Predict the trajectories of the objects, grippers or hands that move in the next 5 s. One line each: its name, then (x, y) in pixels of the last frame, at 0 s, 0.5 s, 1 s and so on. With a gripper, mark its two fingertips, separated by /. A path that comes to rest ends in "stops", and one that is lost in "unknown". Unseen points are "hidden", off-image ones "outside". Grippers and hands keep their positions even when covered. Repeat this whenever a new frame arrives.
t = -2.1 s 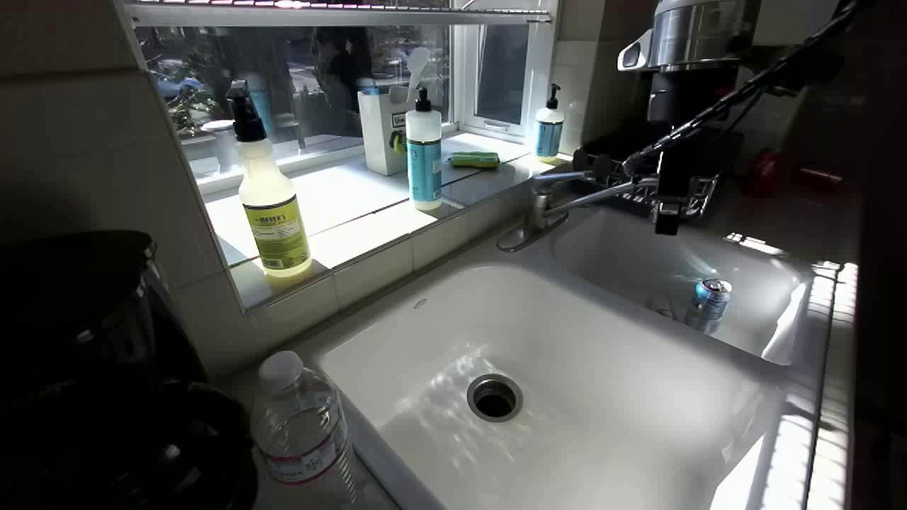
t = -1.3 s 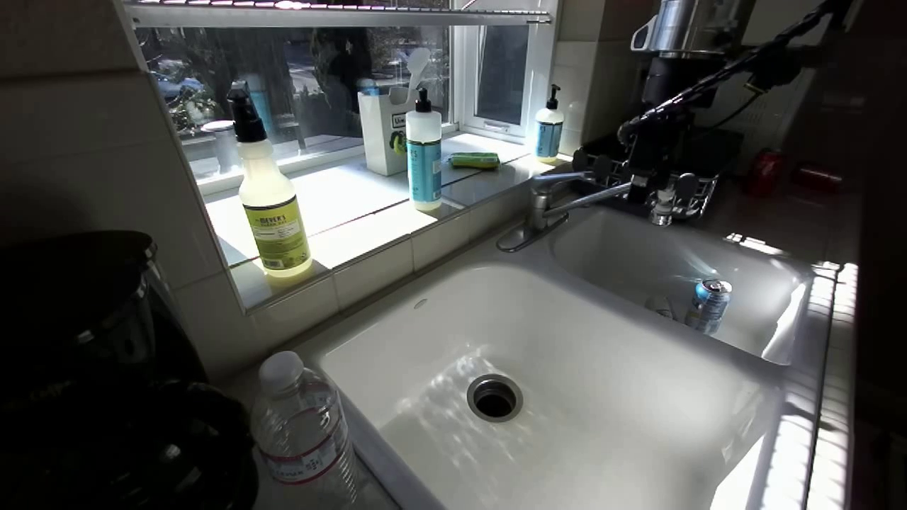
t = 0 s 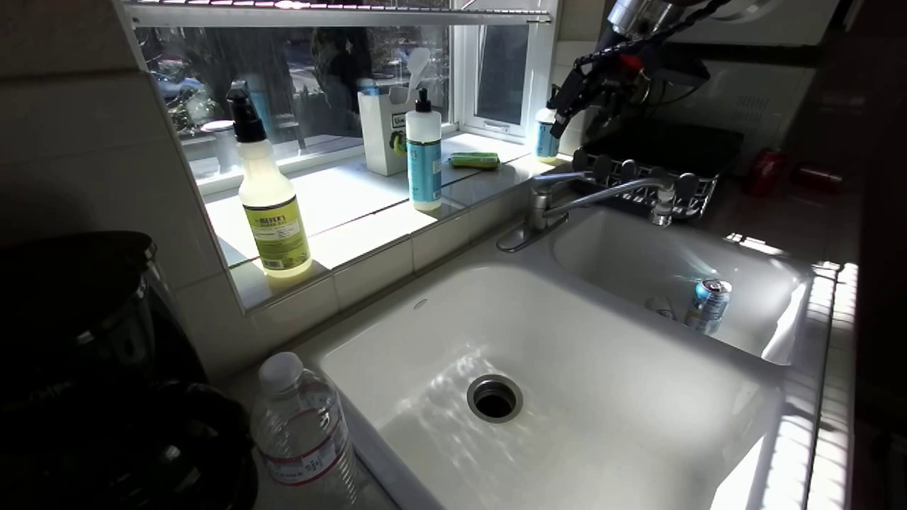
black two-finger robot gripper: (554, 136)/(585, 140) (554, 136)/(585, 140) (545, 134)/(577, 141) (507, 129)/(541, 150) (491, 134)/(525, 161) (485, 124)/(519, 154) (472, 109)/(506, 147) (468, 125)/(505, 160) (469, 132)/(507, 164) (461, 143)/(499, 176) (449, 159)/(488, 191)

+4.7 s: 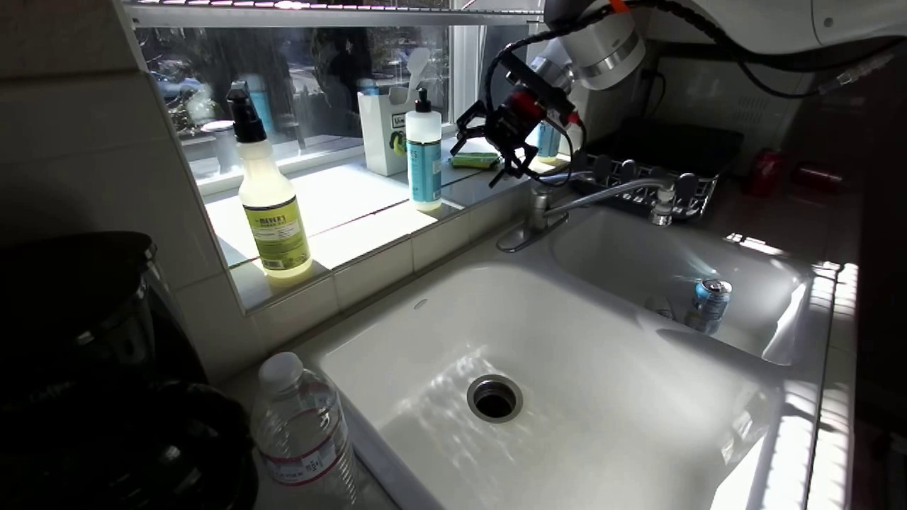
black two-finger robot gripper: (452, 154)/(490, 187) (445, 164)/(485, 195) (452, 161)/(489, 192) (455, 157)/(490, 188) (444, 157)/(477, 188) (439, 156)/(470, 189) (433, 155)/(462, 189) (429, 154)/(458, 190) (429, 154)/(458, 190) (428, 152)/(456, 188) (426, 146)/(450, 184)

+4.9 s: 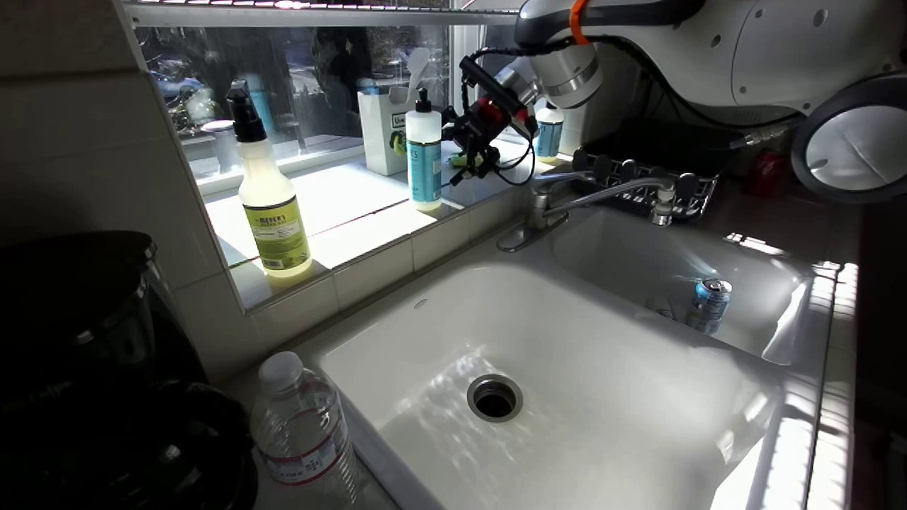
dish soap bottle with teal label and black cap: (424, 153) (424, 154) (425, 155) (425, 156) (422, 155) (418, 154) (418, 152) (417, 148) (411, 141) (404, 140) (404, 144)
black two-finger robot gripper: (427, 146)/(451, 184) (425, 146)/(448, 183) (424, 147)/(445, 182) (422, 148)/(441, 181) (419, 152)/(432, 180) (416, 155)/(426, 178) (415, 156)/(425, 177) (414, 155)/(424, 176) (409, 147)/(419, 171) stops

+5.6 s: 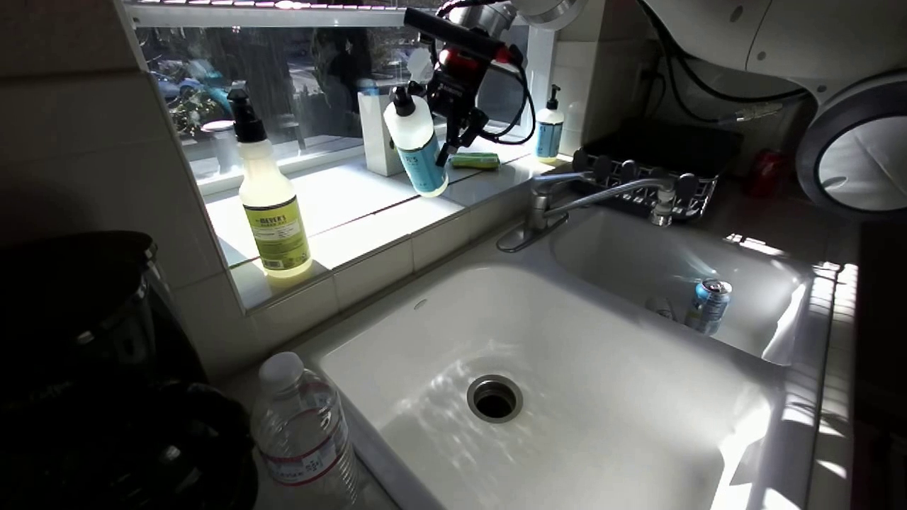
dish soap bottle with teal label and black cap: (417, 143) (426, 142) (435, 143) (440, 148) (437, 143) (436, 139) (432, 123) (424, 90) (427, 81) (432, 83) (435, 83)
black two-finger robot gripper: (414, 146)/(438, 166) (423, 146)/(449, 165) (430, 146)/(459, 164) (428, 147)/(465, 158) (424, 142)/(463, 149) (423, 139)/(463, 143) (417, 123)/(459, 127) (405, 86)/(451, 89) (412, 71)/(457, 75) (418, 70)/(461, 75) (420, 70)/(463, 74)

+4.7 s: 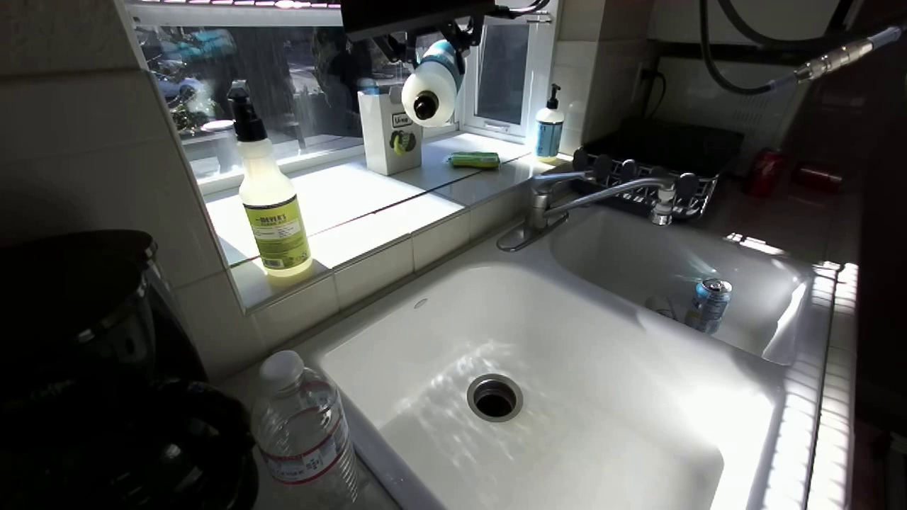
dish soap bottle with teal label and black cap: (434, 84) (435, 83) (436, 82) (441, 66) (447, 46) hidden hidden hidden hidden hidden hidden
black two-finger robot gripper: (419, 71)/(462, 75) (420, 70)/(463, 74) (421, 68)/(465, 72) (423, 50)/(467, 53) (425, 28)/(470, 31) (437, 24)/(484, 27) (450, 22)/(499, 25) (464, 20)/(515, 23) (479, 23)/(532, 26) (492, 24)/(546, 26) (499, 21)/(553, 24)

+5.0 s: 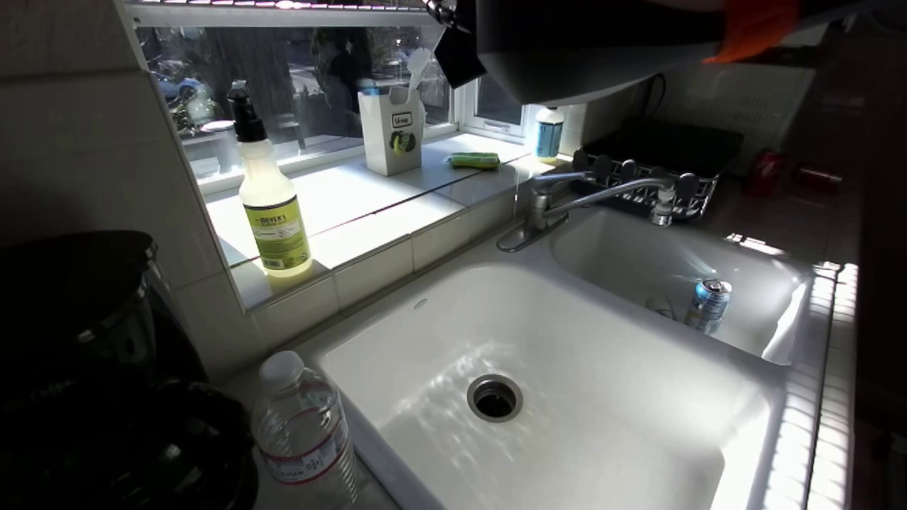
dish soap bottle with teal label and black cap: hidden hidden hidden (528, 66) (532, 85) (535, 102) (531, 109) (529, 108) (507, 109) (475, 119) (468, 125)
black two-finger robot gripper: (499, 21)/(553, 24) (502, 21)/(556, 24) (504, 26)/(557, 29) (508, 43)/(560, 47) (516, 64)/(568, 69) (523, 85)/(573, 92) (519, 98)/(567, 108) (517, 98)/(563, 109) (503, 110)/(537, 123) (475, 123)/(501, 140) (468, 129)/(493, 146)

